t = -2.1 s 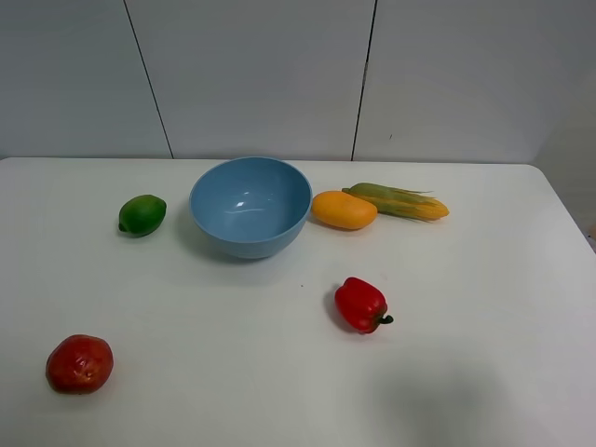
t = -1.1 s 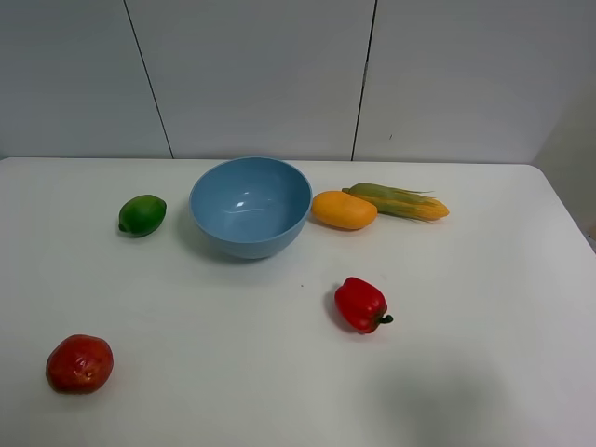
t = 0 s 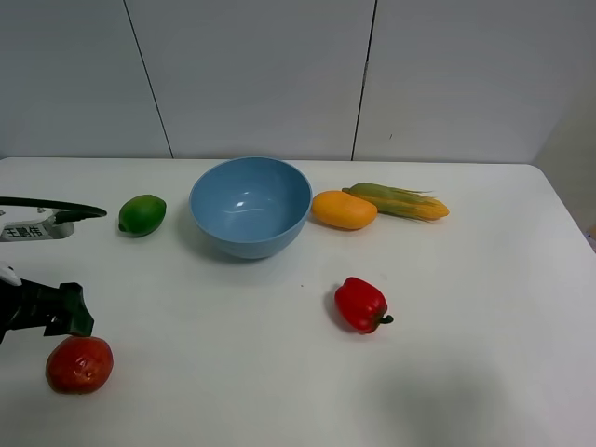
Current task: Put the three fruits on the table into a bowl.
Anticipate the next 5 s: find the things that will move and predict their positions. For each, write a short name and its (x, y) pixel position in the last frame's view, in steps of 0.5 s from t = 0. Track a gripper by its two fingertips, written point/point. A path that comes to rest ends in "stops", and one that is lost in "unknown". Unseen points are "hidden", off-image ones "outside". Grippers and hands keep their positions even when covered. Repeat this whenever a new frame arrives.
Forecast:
red pomegranate: (79, 364) (79, 364) (79, 364) (103, 300) (127, 237) (151, 173) (181, 187) (212, 204) (243, 221) stops
left gripper: (88, 333)/(53, 321) (108, 356)/(61, 340) (116, 365)/(60, 351) (137, 300)/(84, 288) (158, 236)/(108, 225) (179, 171)/(132, 162) (183, 161)/(142, 150) (186, 154)/(152, 139) (190, 146)/(161, 129) (180, 174)/(149, 158) (170, 205)/(134, 190)

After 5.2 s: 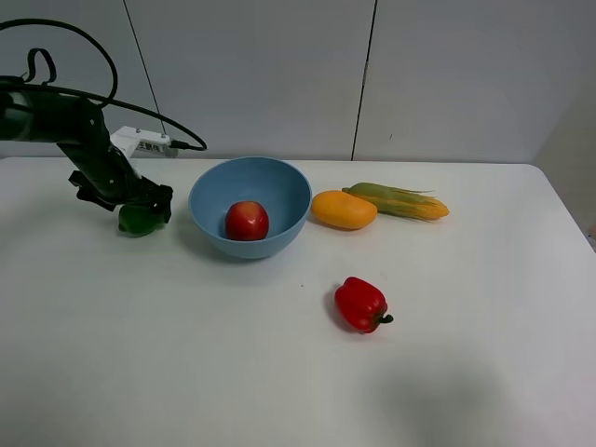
green lime: (143, 215) (144, 181) (145, 148) (170, 152) (202, 169) (234, 185) (243, 190) (243, 190) (241, 192) (236, 200) (238, 204)
left gripper: (165, 220)/(128, 206) (168, 185)/(129, 173) (171, 150)/(131, 140) (184, 125)/(148, 115) (202, 103)/(171, 91) (219, 82)/(193, 68) outside outside outside outside outside

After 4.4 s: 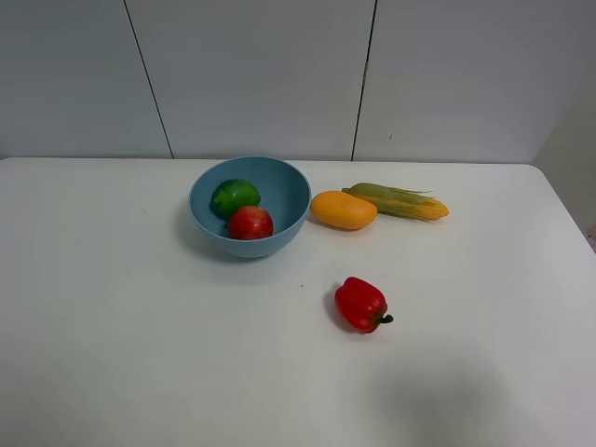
orange mango: (344, 210) (344, 210) (344, 210) (344, 210) (344, 210) (344, 210) (342, 207) (340, 202) (338, 197) (300, 166) (271, 160)
right gripper: outside outside outside outside outside (367, 196)/(379, 177) (358, 201)/(370, 180) (343, 210)/(357, 184) (329, 218)/(343, 188) (289, 192)/(304, 160) (251, 174)/(265, 143)

